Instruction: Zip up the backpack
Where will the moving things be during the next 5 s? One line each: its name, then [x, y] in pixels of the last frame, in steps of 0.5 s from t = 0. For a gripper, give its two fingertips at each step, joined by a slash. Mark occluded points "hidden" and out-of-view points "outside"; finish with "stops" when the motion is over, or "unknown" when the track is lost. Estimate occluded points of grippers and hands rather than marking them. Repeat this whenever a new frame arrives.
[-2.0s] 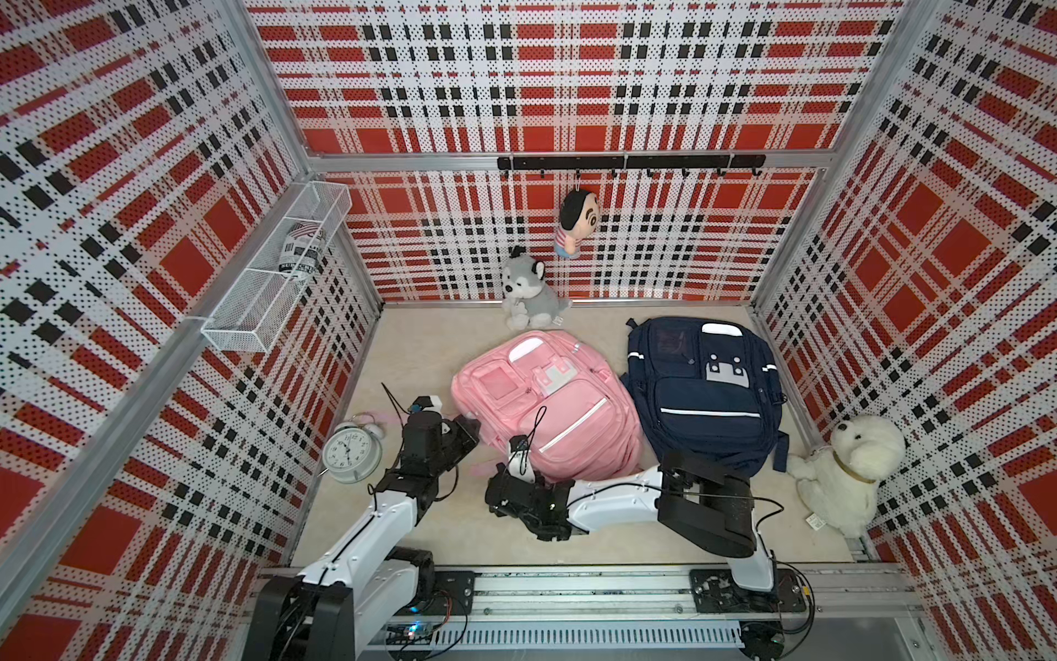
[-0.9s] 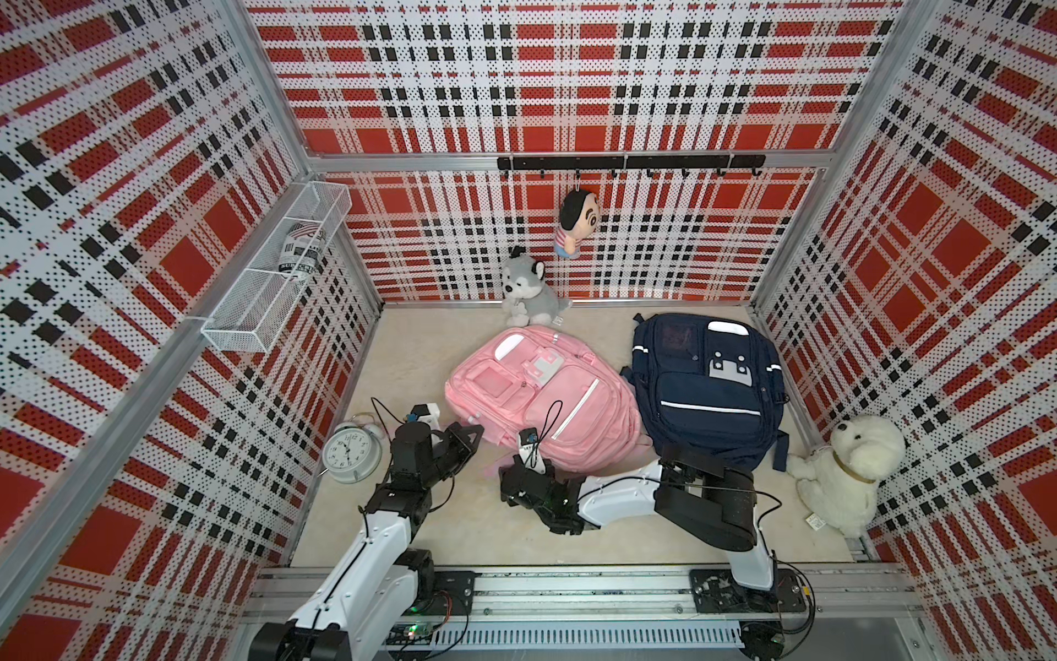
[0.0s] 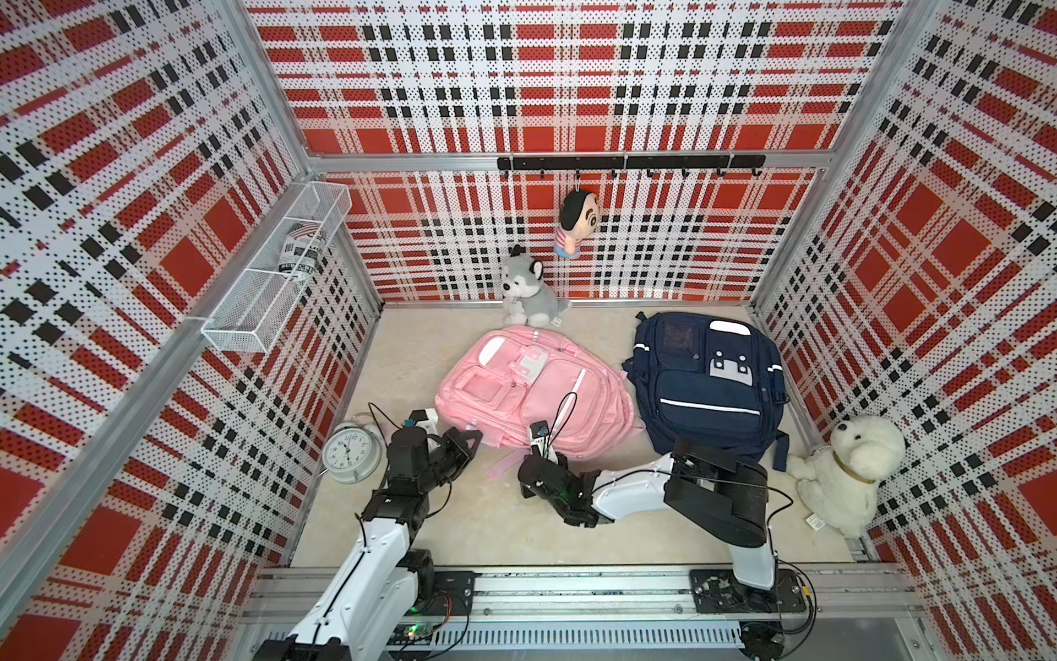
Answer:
pink backpack: [535, 393] [535, 394] [534, 398] [530, 401] [525, 406] stops
robot's left gripper: [480, 435]/[480, 434] [478, 436]/[479, 436] [475, 440]/[476, 439] [470, 438]/[470, 437] [445, 431]/[446, 431] [437, 419]/[438, 417] [451, 425]/[473, 407] [496, 493]/[516, 474] [502, 500]/[521, 478] [505, 482]/[508, 477] [501, 477]/[503, 475]
robot's right gripper: [527, 457]/[528, 456] [521, 468]/[523, 468] [528, 481]/[529, 480] [534, 491]/[536, 490] [563, 508]/[564, 507] [555, 511]/[556, 510] [535, 516]/[537, 515] [533, 511]/[535, 510] [531, 510]/[532, 509] [530, 517]/[531, 515] [535, 518]/[537, 517]

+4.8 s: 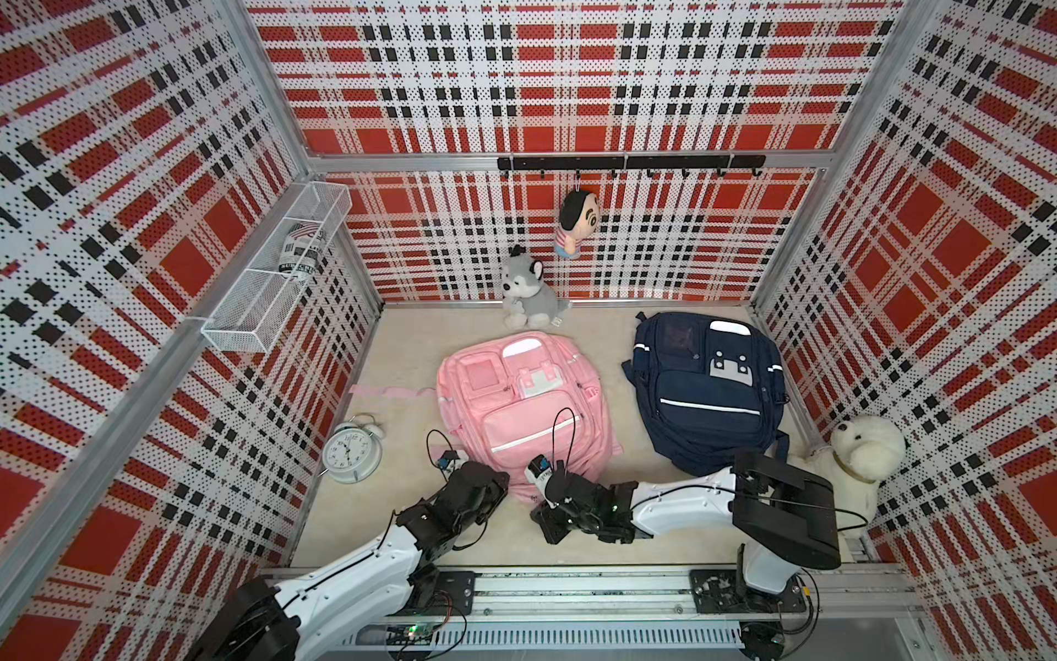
robot's left gripper: [503, 478]/[505, 476] [494, 477]/[496, 475] [483, 476]/[486, 474] [463, 470]/[468, 463] [489, 467]/[503, 452] [525, 501]/[543, 483] [533, 503]/[549, 483] [533, 493]/[534, 491] [508, 491]/[509, 490] stops
robot's right gripper: [532, 519]/[533, 517] [548, 518]/[549, 516] [581, 496]/[583, 494] [592, 485]/[594, 484] [592, 493]/[594, 492] [590, 492]/[591, 492] [587, 492]/[588, 491] [585, 499]/[587, 498] [601, 485]/[603, 484] [616, 452]/[618, 451] [615, 442]/[617, 441]

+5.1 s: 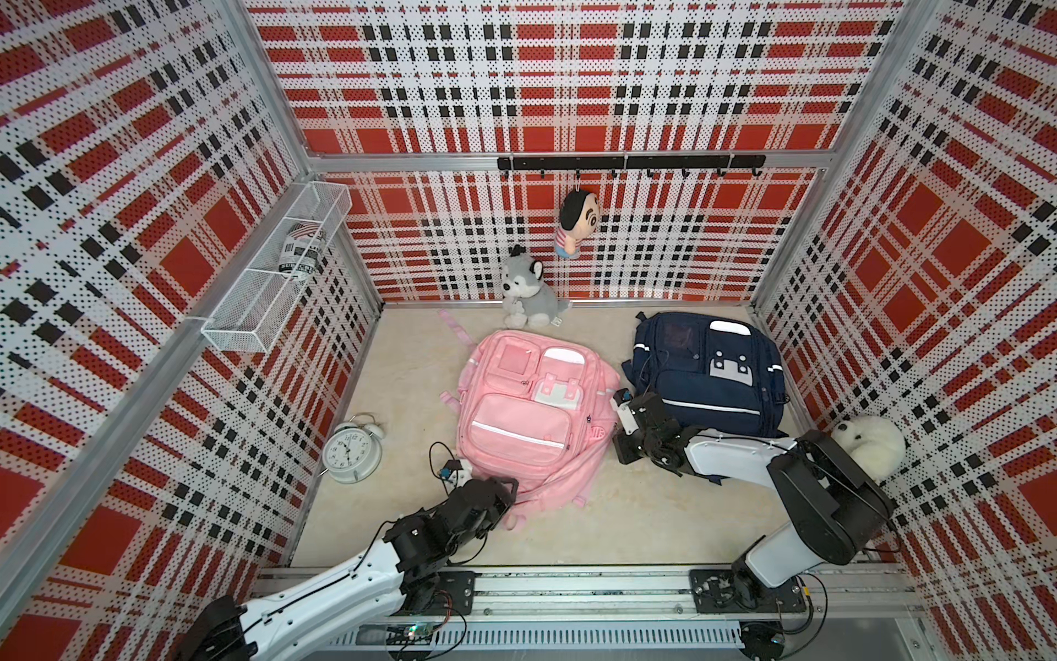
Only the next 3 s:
robot's left gripper: [505, 498]/[516, 484] [487, 489]/[515, 461] [443, 423]/[486, 406] [390, 416]/[434, 400] [391, 404]/[433, 392] [407, 384]/[449, 377] [407, 384]/[448, 377]
robot's right gripper: [616, 439]/[617, 438] [610, 435]/[645, 424] [667, 384]/[714, 381] [695, 392]/[740, 396] [696, 387]/[740, 392] stops

